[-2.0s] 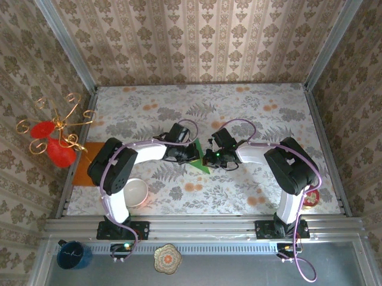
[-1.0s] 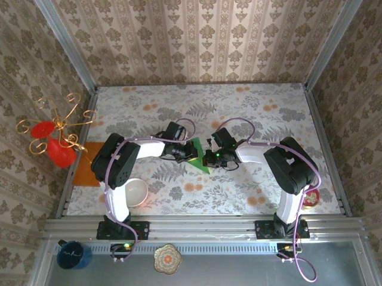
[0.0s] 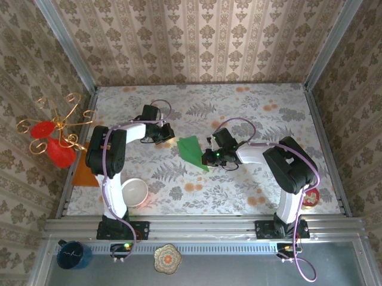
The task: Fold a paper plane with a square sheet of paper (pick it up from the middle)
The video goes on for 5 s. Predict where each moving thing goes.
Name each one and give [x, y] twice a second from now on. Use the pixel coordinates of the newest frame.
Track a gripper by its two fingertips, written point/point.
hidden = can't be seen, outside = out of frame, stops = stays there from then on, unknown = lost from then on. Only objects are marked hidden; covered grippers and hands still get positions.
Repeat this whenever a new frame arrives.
green folded paper: [192, 151] [193, 152] [193, 152] [193, 152] [193, 152] [192, 144] [189, 130] [188, 126] stops
robot's left gripper: [173, 137]/[174, 136] [174, 131]/[180, 129] [174, 148]/[191, 142] [175, 151]/[191, 144] [177, 152]/[193, 144] [177, 149]/[191, 141] [187, 136]/[194, 132] [191, 131]/[195, 128] [193, 131]/[195, 129] [194, 129]/[196, 128] [190, 129]/[191, 129]
robot's right gripper: [204, 162]/[205, 162] [201, 153]/[207, 154] [205, 147]/[213, 148] [198, 147]/[203, 147] [199, 149]/[200, 149] [199, 140]/[199, 140] [196, 127]/[196, 127] [197, 122]/[197, 122] [200, 121]/[200, 121] [201, 119]/[202, 120] [213, 120]/[217, 123]

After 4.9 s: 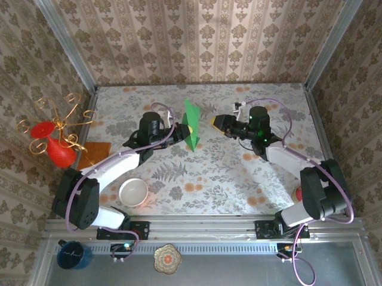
green folded paper: [191, 124] [181, 124] [180, 129] [185, 136] [189, 144] [192, 149] [192, 149] [194, 149] [199, 149] [204, 149] [205, 150]
robot's left gripper: [191, 130]/[192, 130] [186, 127]/[187, 128] [182, 139]/[183, 139] [186, 146]/[187, 147] [189, 150]/[192, 152] [199, 159]/[207, 160] [178, 150]/[187, 149] [178, 150]/[187, 148] [187, 153]/[194, 149] [191, 157]/[198, 151] [192, 158]/[198, 151]
robot's right gripper: [211, 120]/[214, 123] [228, 127]/[235, 130] [239, 137]/[246, 141] [244, 136]/[251, 140] [244, 135]/[251, 140] [243, 136]/[251, 141] [239, 136]/[246, 142] [235, 139]/[243, 145] [218, 151]/[225, 157] [210, 161]/[215, 166] [210, 158]/[214, 162]

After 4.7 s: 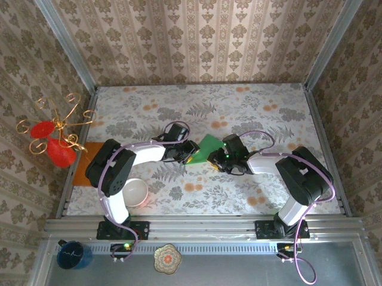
robot's right gripper: [209, 159]/[213, 163] [210, 158]/[213, 162] [209, 155]/[212, 157] [213, 159]/[215, 161] [214, 159]/[215, 161] [214, 159]/[216, 161] [214, 156]/[217, 160] [212, 159]/[215, 162] [209, 156]/[212, 158] [209, 156]/[210, 157] [211, 152]/[211, 152]

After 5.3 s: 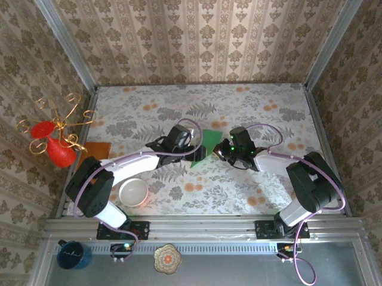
green folded paper: [207, 145] [212, 143] [213, 145] [214, 146] [215, 149] stops
robot's left gripper: [190, 150]/[203, 152] [197, 152]/[208, 161] [205, 153]/[211, 161] [208, 155]/[210, 159] [210, 158]/[210, 158] stops
robot's right gripper: [215, 150]/[215, 150] [219, 147]/[219, 147] [220, 148]/[220, 148] [220, 148]/[220, 149] [227, 145]/[233, 153] [232, 147]/[239, 155] [227, 152]/[236, 158] [219, 149]/[228, 154] stops

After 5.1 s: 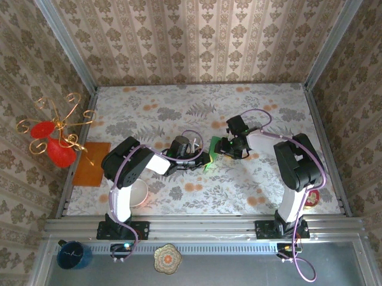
robot's left gripper: [211, 160]/[212, 160] [211, 160]/[212, 159] [210, 161]/[211, 161] [210, 161]/[210, 161] [210, 160]/[210, 160] [210, 160]/[210, 160] [209, 161]/[210, 160] [206, 160]/[209, 158] [204, 163]/[210, 162] stops

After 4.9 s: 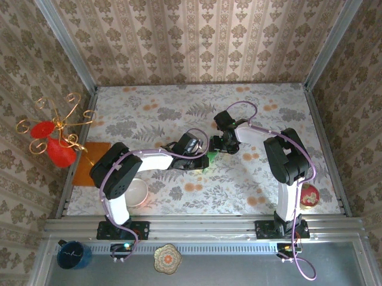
robot's right gripper: [214, 150]/[225, 151] [215, 150]/[225, 151] [215, 150]/[225, 151] [215, 149]/[226, 151] [213, 150]/[219, 152] [208, 151]/[211, 152] [211, 153]/[215, 154] stops

